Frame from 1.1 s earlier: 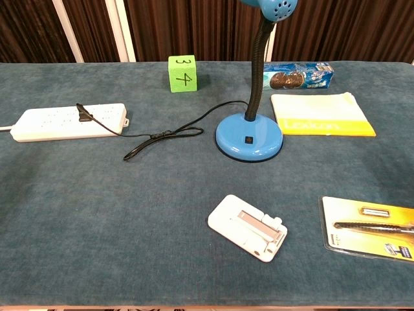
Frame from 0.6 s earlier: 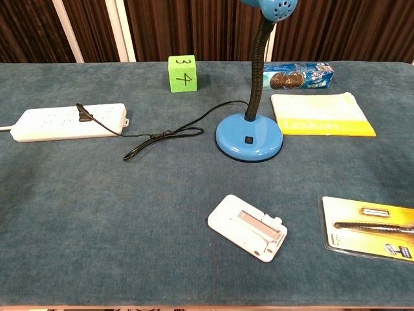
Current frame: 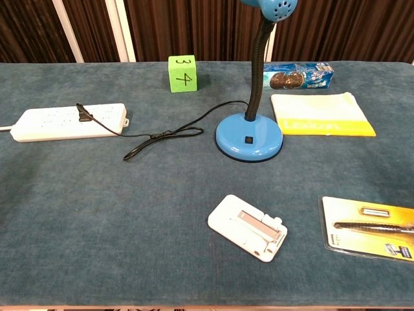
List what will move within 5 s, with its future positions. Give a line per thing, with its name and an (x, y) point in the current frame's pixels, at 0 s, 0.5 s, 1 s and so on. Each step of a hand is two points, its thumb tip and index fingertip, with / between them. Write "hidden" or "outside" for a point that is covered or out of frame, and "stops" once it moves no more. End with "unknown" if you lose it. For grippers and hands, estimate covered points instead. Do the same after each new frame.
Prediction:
right robot hand: outside (413, 126)/(406, 82) (331, 138)/(299, 99) (274, 161)/(248, 127) (273, 162)/(251, 133) (279, 166)/(255, 137) (272, 167)/(249, 140) (268, 166)/(247, 140) (267, 168)/(245, 140) (266, 170)/(244, 141) (265, 172)/(242, 142)

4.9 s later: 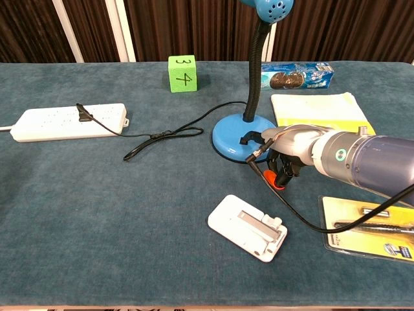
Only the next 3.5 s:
right robot hand: (265, 172)/(243, 141) (265, 173)/(242, 143) (265, 176)/(239, 144) (266, 178)/(237, 145) (263, 179)/(236, 145) (279, 154)/(251, 124) (337, 123)/(312, 76) (397, 113)/(373, 44)

